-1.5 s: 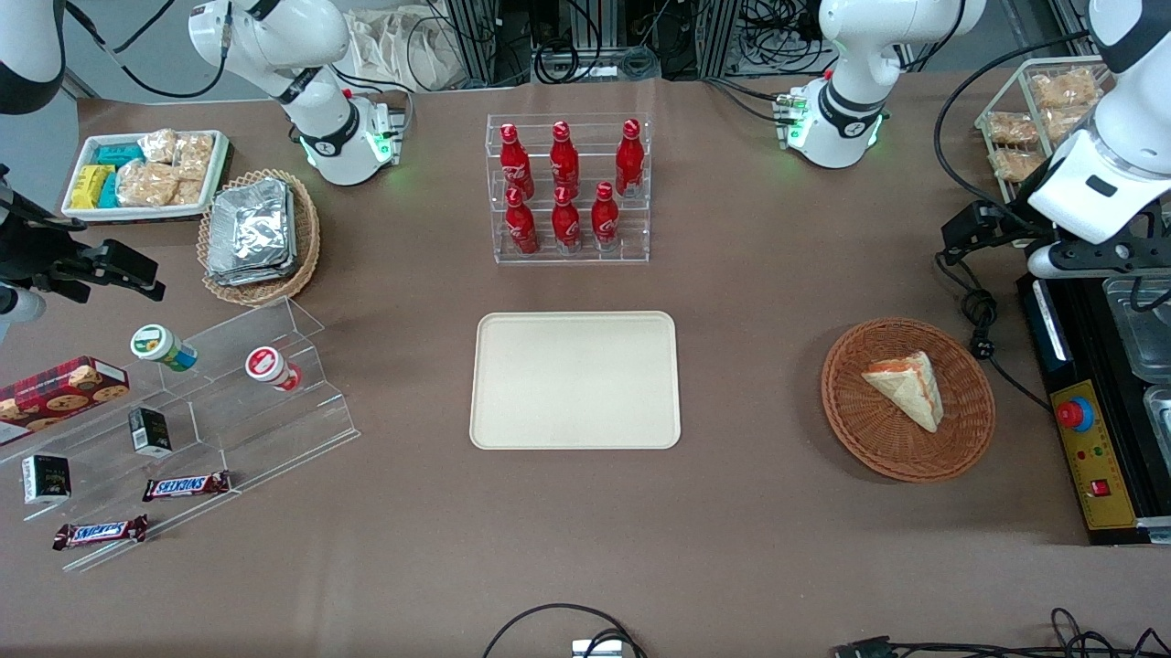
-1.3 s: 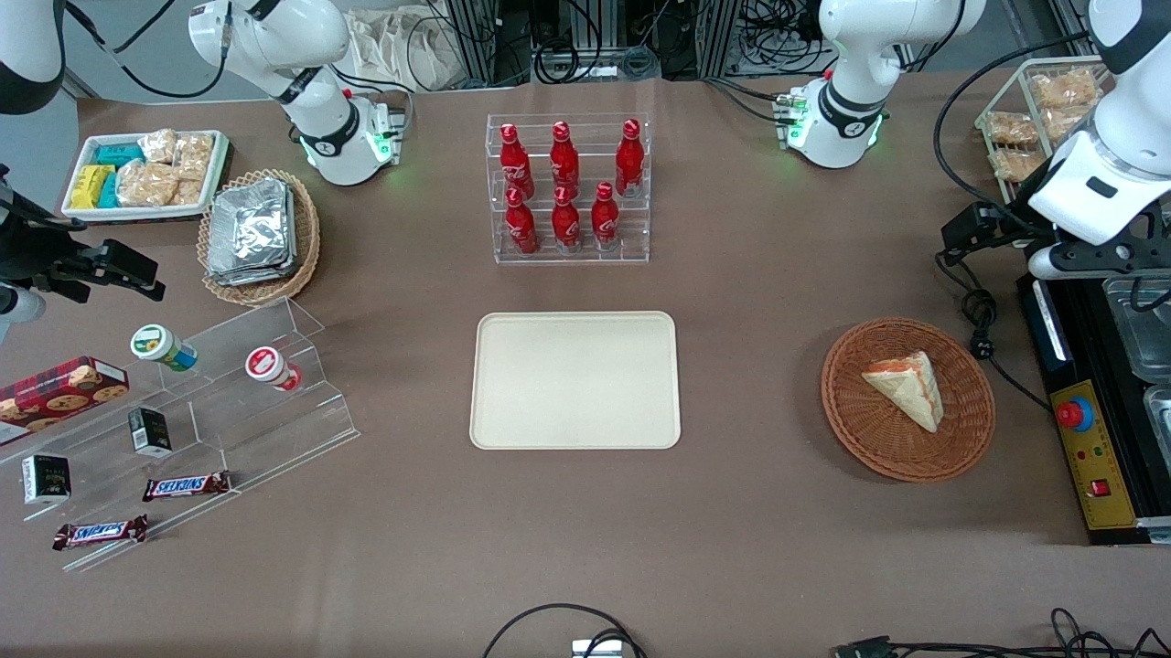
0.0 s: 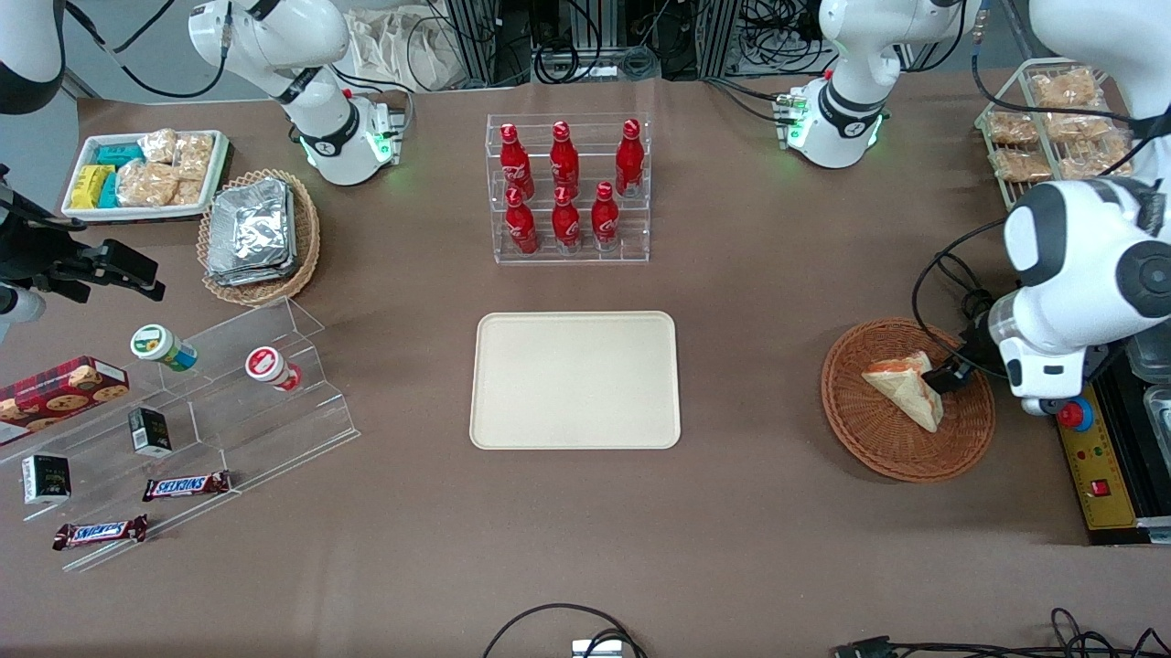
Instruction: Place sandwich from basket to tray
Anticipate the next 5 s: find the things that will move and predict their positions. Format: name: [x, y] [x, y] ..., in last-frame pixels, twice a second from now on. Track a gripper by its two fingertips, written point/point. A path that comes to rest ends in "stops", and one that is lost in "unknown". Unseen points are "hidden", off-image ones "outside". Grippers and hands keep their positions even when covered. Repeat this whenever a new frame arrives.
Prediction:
triangular sandwich: [908, 387] [908, 387] [908, 387] [908, 387] [908, 387] [909, 387] [914, 389] [938, 387] [862, 379] [751, 373] [673, 376]
gripper: [928, 379]/[962, 339] [903, 394]/[930, 355] [893, 400]/[920, 362] [889, 397]/[915, 360] [891, 394]/[913, 364] [892, 389]/[909, 367] [905, 381]/[913, 372] [931, 373]/[940, 366] [856, 357]/[867, 355] [755, 328]/[767, 328] [673, 343]/[683, 342]

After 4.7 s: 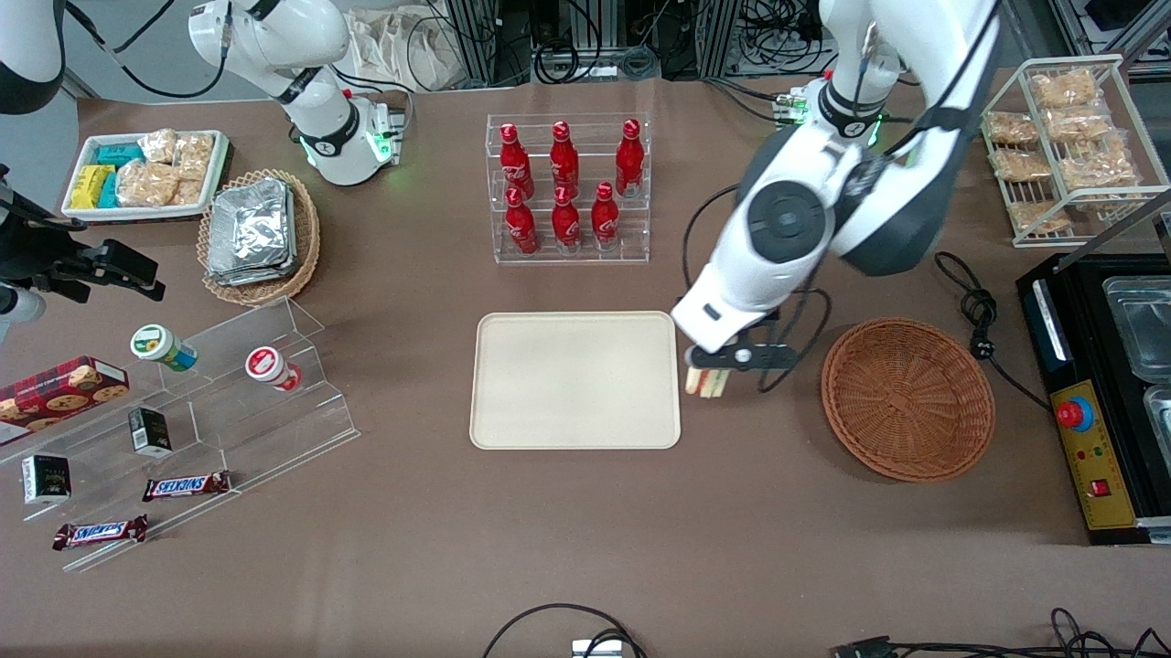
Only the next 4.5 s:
triangular sandwich: [706, 371] [651, 380] [648, 388] stops
gripper: [712, 327]/[723, 327] [654, 351]/[663, 351] [647, 367]/[656, 366] [645, 371]/[654, 370] [641, 372]/[657, 369] [627, 376]/[674, 369] [627, 383]/[676, 375] [666, 377]/[723, 373] [803, 363]/[870, 359] [944, 290]/[1016, 281]

